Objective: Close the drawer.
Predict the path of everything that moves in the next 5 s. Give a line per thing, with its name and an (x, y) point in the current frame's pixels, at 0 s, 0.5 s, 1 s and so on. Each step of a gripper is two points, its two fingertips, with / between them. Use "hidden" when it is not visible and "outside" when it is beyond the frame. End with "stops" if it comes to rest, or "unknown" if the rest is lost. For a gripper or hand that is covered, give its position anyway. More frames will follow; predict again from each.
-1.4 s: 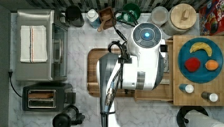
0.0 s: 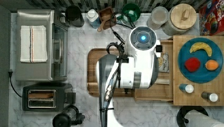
wooden drawer with black handle: (154, 70) (154, 70) (154, 70) (154, 70) (154, 70) (156, 70) (165, 70) (175, 70) (185, 70) (189, 70) (189, 70)
bag of potato chips: (154, 63) (154, 63) (154, 63) (154, 63) (154, 63) (155, 63) (160, 63) hidden hidden hidden hidden
small pale wooden block: (160, 81) (160, 81) (160, 81) (160, 81) (160, 81) (161, 81) (166, 81) hidden hidden hidden hidden
robot gripper: (139, 49)/(139, 52) (124, 57)/(125, 60) (117, 63)/(118, 66) (115, 66)/(116, 68) (117, 67)/(118, 69) (124, 68)/(126, 70) (136, 68)/(137, 70) (146, 68)/(148, 70) (156, 68)/(158, 70) (160, 66)/(162, 68) (160, 63)/(161, 65)

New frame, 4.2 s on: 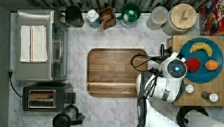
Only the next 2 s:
robot gripper: (160, 68)/(162, 70) (160, 65)/(162, 67) (159, 62)/(161, 64) stops

